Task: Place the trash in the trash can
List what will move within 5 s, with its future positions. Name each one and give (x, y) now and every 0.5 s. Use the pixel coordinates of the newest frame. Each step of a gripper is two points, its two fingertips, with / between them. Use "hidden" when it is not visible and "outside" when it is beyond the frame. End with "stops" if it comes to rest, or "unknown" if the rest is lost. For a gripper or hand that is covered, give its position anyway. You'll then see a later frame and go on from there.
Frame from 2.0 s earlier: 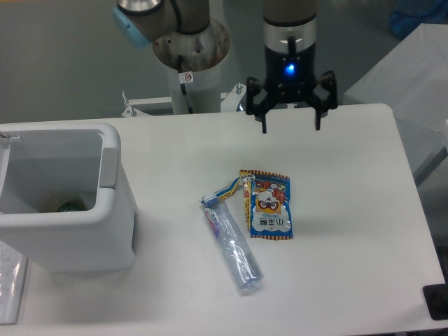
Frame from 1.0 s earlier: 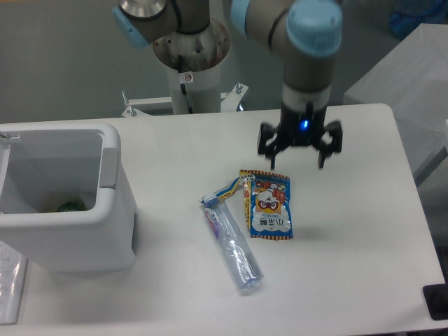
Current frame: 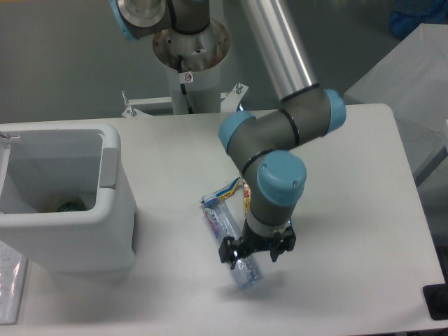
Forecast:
clear plastic bottle: (232, 244) (232, 244) (231, 244) (231, 244) (230, 244) (231, 244) (239, 247) (250, 248) (216, 223) (115, 191) (46, 186)
gripper: (273, 261)/(234, 268) (270, 271)/(233, 279) (264, 273)/(227, 281) (261, 273)/(224, 280) (254, 274)/(227, 279) (253, 273)/(229, 278) (259, 274)/(234, 278) (292, 291)/(259, 294) (243, 265)/(199, 263) (123, 222)/(77, 213) (38, 214)/outside

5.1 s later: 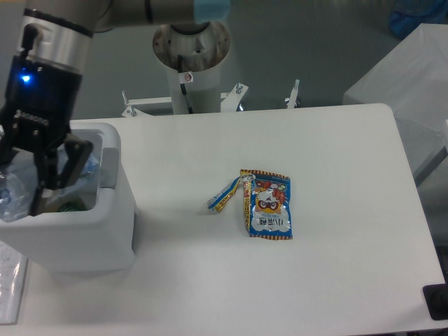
clear plastic bottle: (38, 186) (36, 186) (34, 186) (42, 180) (52, 184) (65, 207) stops
gripper: (31, 214)/outside (31, 215)/outside (41, 199)/outside (50, 191)/(10, 176) (61, 181)/(16, 165) (98, 166)/(41, 150) (259, 148)/(209, 153) (279, 157)/(237, 166) (270, 179)/(233, 182) (264, 190)/(229, 191) (265, 197)/(230, 197)

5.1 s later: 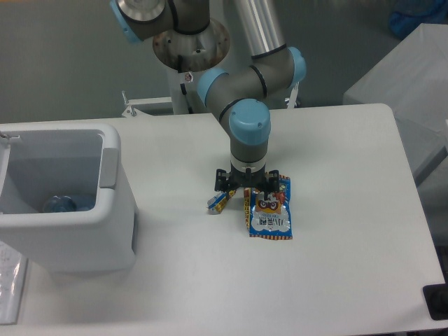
blue snack wrapper: (263, 203) (265, 205) (265, 206) (264, 207) (262, 208) (262, 213) (249, 204) (154, 168) (60, 161) (37, 170) (53, 177)
gripper: (265, 198)/(230, 197) (265, 199)/(230, 198) (269, 202)/(236, 200) (264, 203)/(244, 202) (260, 202)/(252, 202) (254, 202)/(254, 202) (240, 197)/(240, 197) (141, 150)/(141, 150) (33, 140)/(33, 140) (28, 149)/(28, 149) (48, 163)/(48, 163)

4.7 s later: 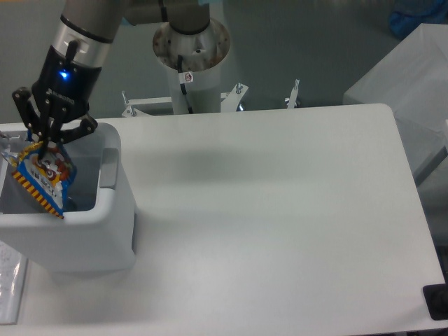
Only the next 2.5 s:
blue snack wrapper: (42, 174) (58, 178) (55, 176) (57, 182) (64, 194) (67, 197)
gripper: (37, 155)/(37, 155) (53, 165)/(53, 165) (49, 165)/(49, 165) (75, 165)/(25, 145) (87, 161)/(33, 142) (244, 156)/(189, 151)

